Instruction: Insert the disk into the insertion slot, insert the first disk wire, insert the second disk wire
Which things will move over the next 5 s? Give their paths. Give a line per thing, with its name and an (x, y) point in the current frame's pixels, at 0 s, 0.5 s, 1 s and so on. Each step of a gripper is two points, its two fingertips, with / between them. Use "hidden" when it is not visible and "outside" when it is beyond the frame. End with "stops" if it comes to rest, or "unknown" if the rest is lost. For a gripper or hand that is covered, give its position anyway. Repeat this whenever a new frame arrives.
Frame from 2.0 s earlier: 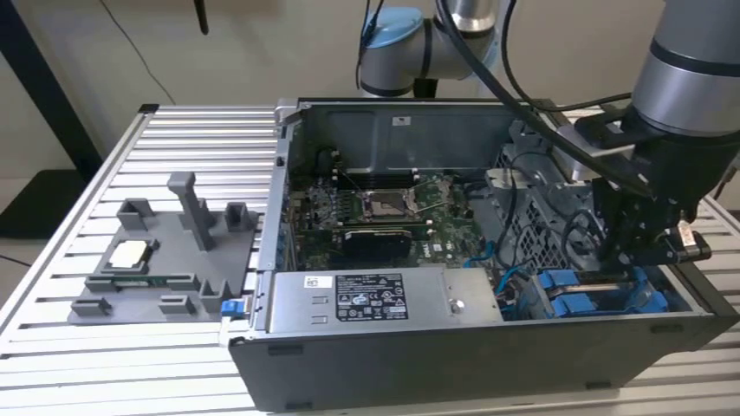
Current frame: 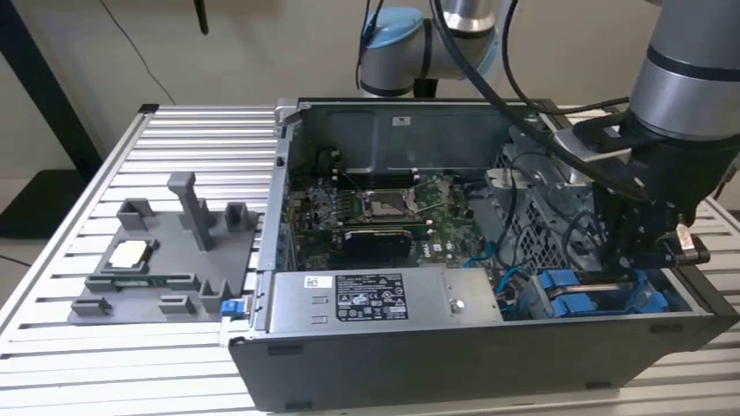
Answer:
black disk cable with connector: (585, 242) (587, 240) (589, 239) (591, 238) (597, 232) (598, 231) stops
gripper: (612, 265)/(617, 271) (609, 268)/(614, 275) (612, 260)/(621, 272) (619, 250)/(629, 262) (626, 241)/(636, 253) (627, 240)/(637, 252) (628, 239)/(638, 252) (630, 240)/(641, 252) (634, 240)/(645, 253) stops

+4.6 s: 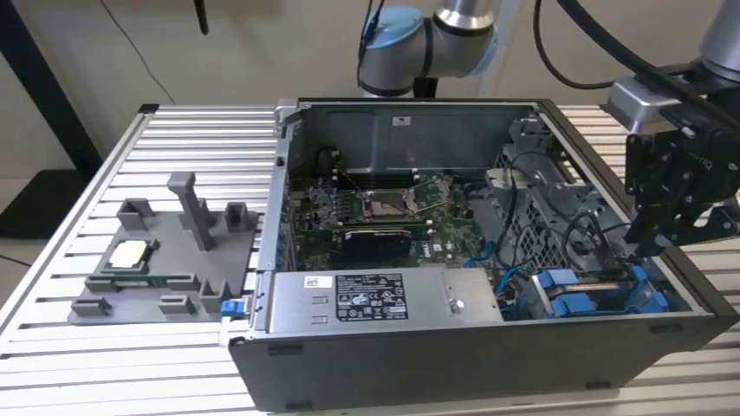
gripper: (637, 241)/(648, 253) (638, 240)/(649, 252) (641, 235)/(652, 248) (639, 227)/(649, 240) (638, 221)/(648, 234) (645, 224)/(654, 236) (650, 230)/(660, 243) (649, 237)/(658, 250) (643, 227)/(651, 241) (639, 221)/(646, 235) (642, 226)/(644, 231)

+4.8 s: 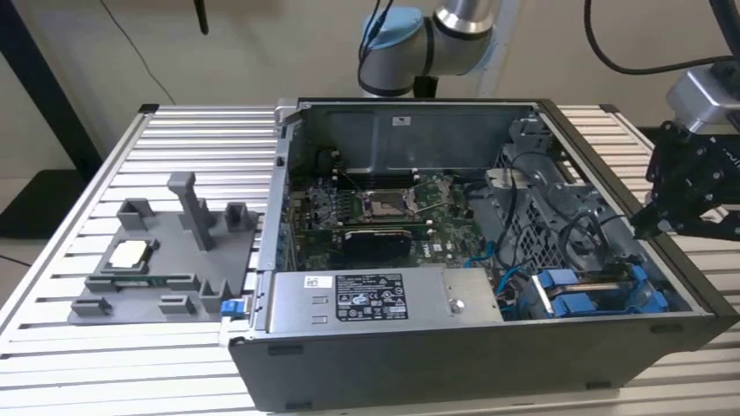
gripper: (640, 223)/(646, 233) (643, 228)/(643, 228) (644, 228)/(644, 228) (646, 228)/(646, 228) (647, 223)/(655, 236) (654, 224)/(664, 242) (655, 231)/(665, 249) (652, 234)/(662, 252) (651, 239)/(656, 248) stops

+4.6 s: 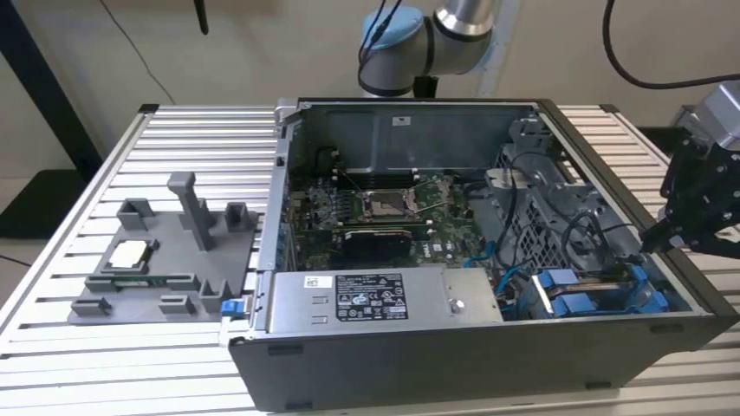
black disk cable with connector: (606, 231) (606, 231) (606, 231) (608, 229) (607, 225) (606, 222) (604, 218) (596, 215) (584, 212) (570, 210) (564, 209)
gripper: (652, 241)/(655, 247) (652, 241)/(655, 247) (653, 241)/(655, 247) (655, 240)/(658, 246) (658, 234)/(661, 240) (658, 227)/(661, 233) (654, 222)/(657, 228) (643, 221)/(646, 226) (624, 220)/(627, 225) (602, 219)/(605, 224) (586, 219)/(588, 224)

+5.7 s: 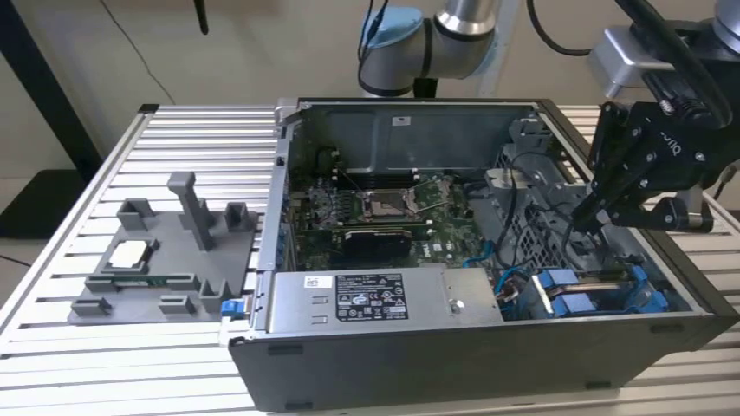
black disk cable with connector: (557, 209) (557, 210) (557, 210) (558, 212) (558, 216) (559, 219) (560, 224) (560, 230) (561, 234) stops
gripper: (584, 219)/(586, 224) (584, 219)/(586, 224) (583, 219)/(586, 225) (586, 222)/(588, 228) (585, 228)/(587, 233) (584, 235)/(587, 240) (585, 242)/(588, 248) (586, 250)/(589, 255) (587, 257)/(589, 262) stops

